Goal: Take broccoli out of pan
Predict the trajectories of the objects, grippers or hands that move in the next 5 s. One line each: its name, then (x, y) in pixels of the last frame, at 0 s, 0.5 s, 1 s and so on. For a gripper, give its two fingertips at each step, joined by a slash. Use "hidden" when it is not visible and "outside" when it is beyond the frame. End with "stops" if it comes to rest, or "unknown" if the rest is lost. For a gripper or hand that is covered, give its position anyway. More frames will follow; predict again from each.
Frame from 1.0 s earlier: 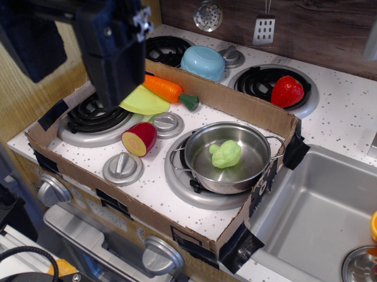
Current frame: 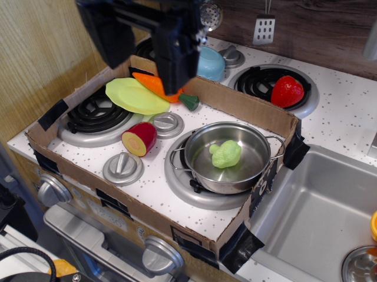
light green toy broccoli: (226, 154) (226, 154) (226, 154) (226, 154) (226, 154) (226, 154) (224, 156) (198, 131) (173, 105) (117, 99) (88, 134)
black robot gripper: (115, 66)/(173, 93) (144, 97)/(190, 117) (172, 106)/(210, 125) (183, 124)/(220, 142) (199, 140)/(235, 161) (199, 151)/(235, 171) (201, 158)/(229, 176) (175, 133)/(209, 144) (148, 108)/(190, 112) (94, 107)/(128, 112) (64, 140)/(95, 150)

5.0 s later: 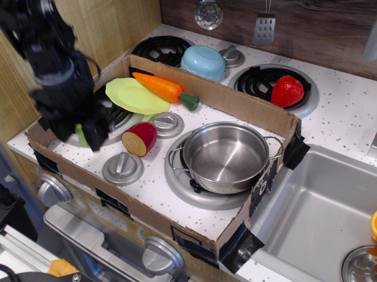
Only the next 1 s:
light green toy broccoli: (88, 134) (87, 146) (101, 150)
black robot gripper: (64, 140)/(95, 150) (62, 151)/(92, 161) (68, 143)/(101, 155)

